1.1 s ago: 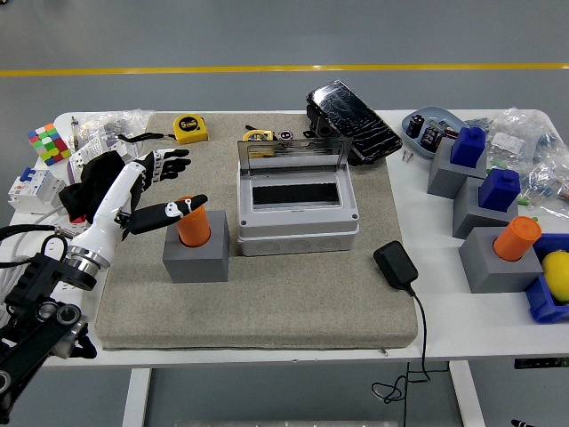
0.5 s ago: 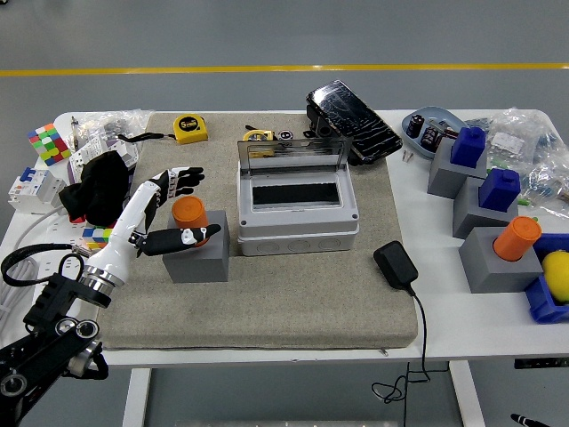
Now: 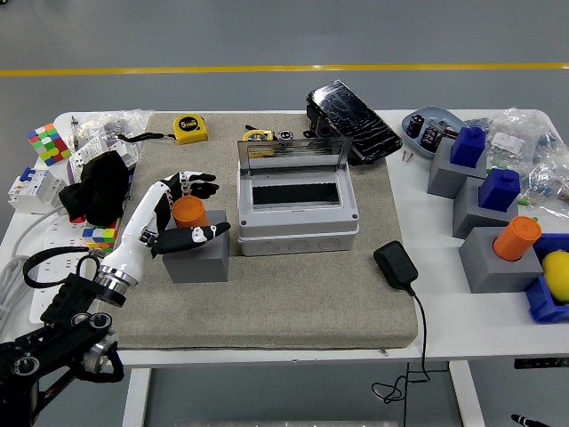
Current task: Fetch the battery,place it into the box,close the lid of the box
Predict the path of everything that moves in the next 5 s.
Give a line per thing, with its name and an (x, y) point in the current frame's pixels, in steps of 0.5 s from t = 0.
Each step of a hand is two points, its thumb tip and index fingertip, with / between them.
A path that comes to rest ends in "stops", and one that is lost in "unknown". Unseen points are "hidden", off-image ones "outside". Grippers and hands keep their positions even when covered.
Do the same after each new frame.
orange cylindrical battery: (191, 222) (190, 222) (188, 221) (209, 204) (273, 176) (311, 190) (320, 193) (290, 195) stops
left robot hand: (229, 226)/(215, 177) (231, 226)/(216, 190) (232, 218)/(211, 204) (255, 205)/(233, 197) (318, 206)/(302, 177) (345, 225)/(340, 200) (343, 227)/(349, 204) (343, 220)/(349, 186) (360, 167)/(359, 102) (305, 164)/(298, 105) (274, 213)/(264, 175)

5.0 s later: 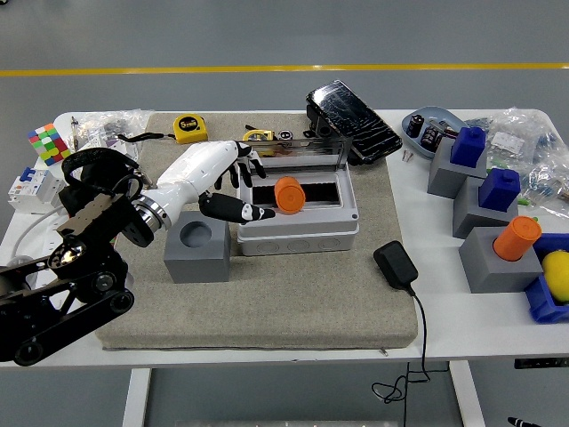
orange cylindrical battery: (289, 195) (295, 195) (309, 198) stops
transparent box lid: (293, 156) (293, 156) (293, 156) (293, 156) (294, 160) (295, 184) stops
left robot hand: (274, 213)/(264, 175) (288, 237)/(283, 195) (349, 218)/(345, 175) (352, 172)/(346, 121) (319, 189)/(313, 142) (317, 229)/(315, 185) (330, 194)/(320, 141) (258, 96)/(234, 40) (137, 79)/(105, 48) (79, 76)/(45, 50) (61, 79)/(28, 56)

